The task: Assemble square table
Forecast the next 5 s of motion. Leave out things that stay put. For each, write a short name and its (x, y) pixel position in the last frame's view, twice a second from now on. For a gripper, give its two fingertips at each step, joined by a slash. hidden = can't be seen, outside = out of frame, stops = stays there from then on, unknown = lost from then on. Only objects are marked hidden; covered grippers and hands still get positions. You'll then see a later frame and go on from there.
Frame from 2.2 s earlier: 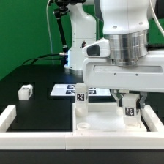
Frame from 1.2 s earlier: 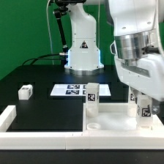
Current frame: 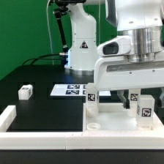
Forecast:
gripper: (128, 108)/(159, 106) (137, 107)/(150, 108) (137, 105)/(145, 109) (142, 106)/(145, 110) (135, 105)/(156, 112) (131, 106)/(161, 109) (134, 108)/outside (141, 108)/(154, 109) (146, 106)/(152, 111) (148, 106)/(153, 112) (134, 107)/(160, 112)

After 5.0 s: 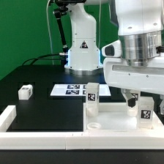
gripper: (134, 107)/(160, 112) (130, 108)/(161, 109) (138, 109)/(155, 109) (138, 107)/(150, 110) (142, 107)/(146, 111) (139, 105)/(160, 112) (133, 108)/outside (131, 111)/(161, 108) (139, 109)/(153, 110) (137, 108)/(149, 111) (139, 106)/(143, 111)

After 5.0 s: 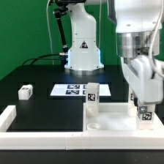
gripper: (139, 106)/(143, 111) (140, 106)/(140, 111) (141, 105)/(139, 112) (144, 90)/(144, 99) (143, 83)/(144, 91) (137, 83)/(139, 91) (93, 74)/(102, 77) (89, 77)/(106, 79) (60, 79)/(81, 80) (60, 79)/(81, 80) (55, 80)/(78, 80)

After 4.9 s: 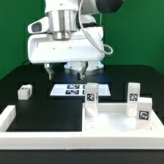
white table leg: (25, 92) (25, 92) (25, 92) (25, 92) (25, 92) (25, 92) (25, 92) (25, 92) (25, 92) (25, 92) (29, 92)
gripper: (60, 79)/(81, 80) (33, 80)/(56, 79) (4, 84)/(26, 83) (14, 88)/(36, 87) (11, 96)/(33, 93) (10, 94)/(31, 91) (11, 94)/(31, 93) (15, 93)/(34, 92) (13, 93)/(32, 92) (19, 93)/(37, 92) (23, 93)/(34, 93)

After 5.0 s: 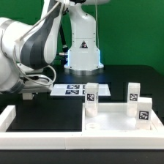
white table leg: (29, 92) (29, 91) (30, 89) (31, 84) (38, 76) (46, 76) (73, 83) (83, 86) (87, 95) (91, 106) (94, 108)
gripper: (23, 93)/(34, 93) (24, 93)/(32, 93) (23, 87)/(32, 86) (23, 86)/(32, 86) (37, 70)/(47, 70) (39, 75)/(49, 76) (67, 78)/(80, 79) (78, 80)/(91, 80) (87, 90)/(100, 91) (86, 98)/(99, 99) (88, 102)/(101, 103)

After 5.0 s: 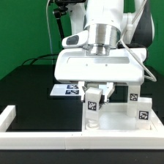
white table leg: (94, 108) (94, 111) (93, 112) (93, 112) (93, 112) (92, 112) (92, 112) (89, 111) (91, 112) (93, 113) (94, 113)
gripper: (88, 102)/(101, 103) (89, 106)/(102, 107) (87, 108)/(103, 109) (81, 107)/(109, 110) (76, 100)/(104, 103) (74, 96)/(102, 98) (72, 101)/(99, 104) (79, 102)/(91, 103) (82, 101)/(90, 105) (88, 101)/(87, 106) (89, 99)/(87, 110)

